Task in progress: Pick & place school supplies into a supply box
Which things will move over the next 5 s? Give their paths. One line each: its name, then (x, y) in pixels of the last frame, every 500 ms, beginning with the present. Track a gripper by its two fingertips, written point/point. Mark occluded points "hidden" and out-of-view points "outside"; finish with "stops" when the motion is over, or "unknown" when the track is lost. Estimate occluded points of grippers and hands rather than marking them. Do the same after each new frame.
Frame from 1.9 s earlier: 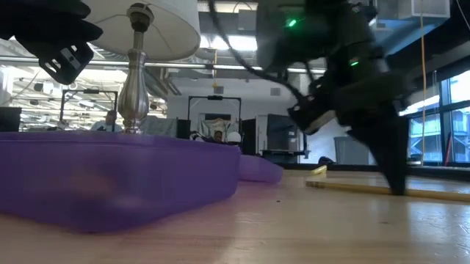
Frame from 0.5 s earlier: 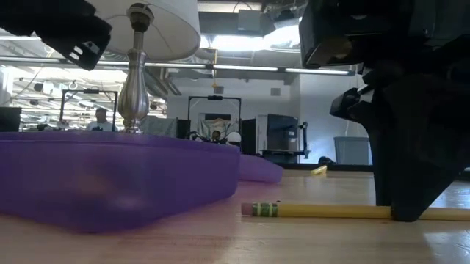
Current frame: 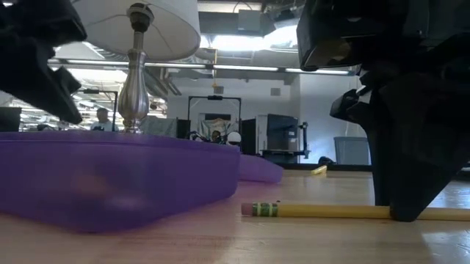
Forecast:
yellow pencil with pink eraser: (389, 213) (389, 213) (399, 211) (408, 209) (417, 208) (417, 208) (417, 208) (419, 204) (421, 203) (424, 204) (448, 203)
robot's left gripper: (82, 120)/(75, 116) (28, 156)/(27, 156) outside outside outside outside outside outside outside outside outside
robot's right gripper: (381, 231)/(372, 225) (377, 230)/(368, 224) (373, 228)/(365, 222) (375, 226)/(368, 220) (353, 223)/(344, 217) (299, 207)/(294, 204) (287, 223)/(282, 218) (296, 221)/(295, 220) (307, 226)/(305, 224) (318, 227)/(316, 225) (330, 177)/(330, 176)

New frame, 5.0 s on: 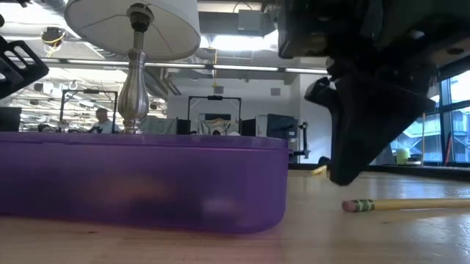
purple plastic supply box: (125, 182) (125, 182) (125, 182) (125, 182) (125, 182) (125, 182) (125, 182) (125, 182) (125, 182) (125, 182) (175, 181)
yellow pencil with pink eraser: (448, 203) (430, 199) (433, 200) (436, 200) (440, 199) (443, 190) (445, 182) (424, 124) (256, 6) (176, 63) (175, 126)
robot's right gripper: (330, 177)/(330, 176) (372, 179)/(366, 178) (373, 182)/(347, 177) (370, 186)/(337, 179) (357, 214)/(330, 203) (350, 225)/(342, 220) (359, 197)/(356, 196) (338, 121)/(336, 122) outside outside (109, 82)/(111, 85)

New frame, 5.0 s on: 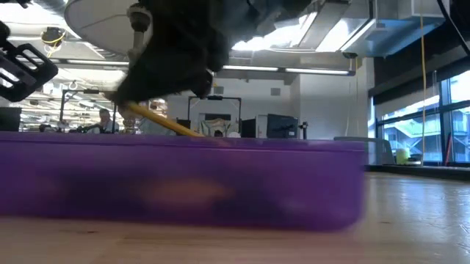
purple plastic supply box: (175, 181) (227, 180) stops
robot's left gripper: outside outside (2, 66)/(1, 65) (28, 68)/(27, 67) (37, 67)/(37, 67) stops
robot's right gripper: (109, 82)/(111, 85) (141, 113)/(143, 116) (245, 44)/(238, 59) (320, 58)/(327, 63) (314, 105)/(324, 108) (311, 140)/(323, 142) (312, 158)/(325, 159) (314, 169)/(326, 169) (313, 168)/(325, 168) (315, 169)/(320, 169) (310, 160)/(314, 160)

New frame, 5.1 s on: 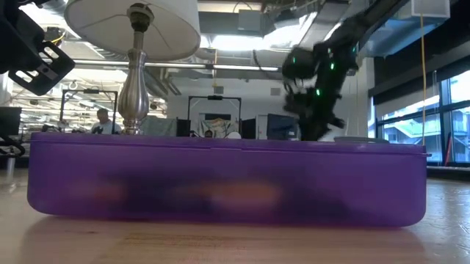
yellow pen: hidden (273, 59) (254, 101) hidden hidden hidden hidden hidden hidden hidden hidden
robot's left gripper: (35, 68)/(35, 68) (63, 68)/(62, 68) (78, 67)/(78, 67) (78, 67)/(78, 67) (101, 64)/(101, 64) (104, 26)/(103, 25) outside outside (181, 6)/outside (129, 138)/(99, 129) (137, 160)/(117, 162)
robot's right gripper: (302, 149)/(304, 149) (236, 32)/(235, 38) (205, 54)/(204, 61) (207, 129)/(207, 135) (208, 113)/(206, 121) (288, 45)/(283, 56) (305, 84)/(301, 89) (309, 95)/(304, 99) (320, 120)/(315, 122) (326, 123)/(319, 124) (328, 123)/(321, 124)

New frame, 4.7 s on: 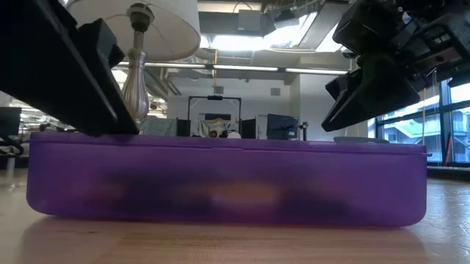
purple plastic supply box: (227, 180) (215, 181) (208, 181) (207, 181) (207, 182) (206, 182) (206, 182) (206, 182) (194, 181) (175, 179) (164, 178)
robot's left gripper: (136, 144)/(114, 141) (127, 188)/(103, 200) (121, 196)/(96, 212) (121, 196)/(96, 213) (123, 194)/(100, 210) (123, 194)/(101, 210) (123, 194)/(101, 210) (124, 194)/(102, 210) (129, 190)/(107, 207) (120, 195)/(94, 215) (127, 204)/(105, 223)
robot's right gripper: (328, 123)/(321, 124) (329, 125)/(322, 126) (332, 126)/(330, 130) (333, 145)/(332, 146) (348, 141)/(340, 145) (354, 167)/(342, 161) (328, 188)/(321, 177) (337, 188)/(325, 181) (307, 186)/(304, 180) (293, 191)/(283, 173) (293, 189)/(278, 180)

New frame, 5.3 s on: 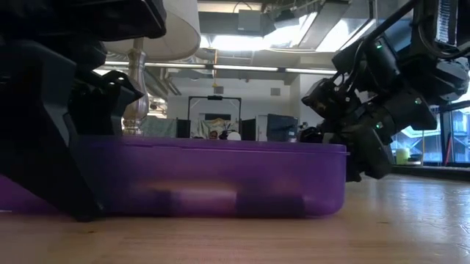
purple plastic supply box: (163, 177) (164, 177) (166, 174) (168, 172) (168, 167) (161, 151) (152, 134) (146, 131) (141, 131) (138, 155) (136, 180)
robot's left gripper: (124, 209)/(97, 229) (118, 214)/(77, 240) (106, 224)/(50, 255) (102, 235)/outside (104, 235)/outside (107, 233)/(44, 263) (111, 232)/(52, 261) (113, 226)/(58, 253) (114, 208)/(64, 229) stops
robot's right gripper: (284, 187)/(274, 175) (280, 180)/(271, 170) (274, 173)/(272, 173) (268, 172)/(260, 165) (269, 170)/(254, 144) (273, 157)/(256, 109) (283, 110)/(272, 48) (280, 98)/(272, 36) (287, 81)/(279, 15) (259, 62)/(265, 19) (300, 151)/(284, 140)

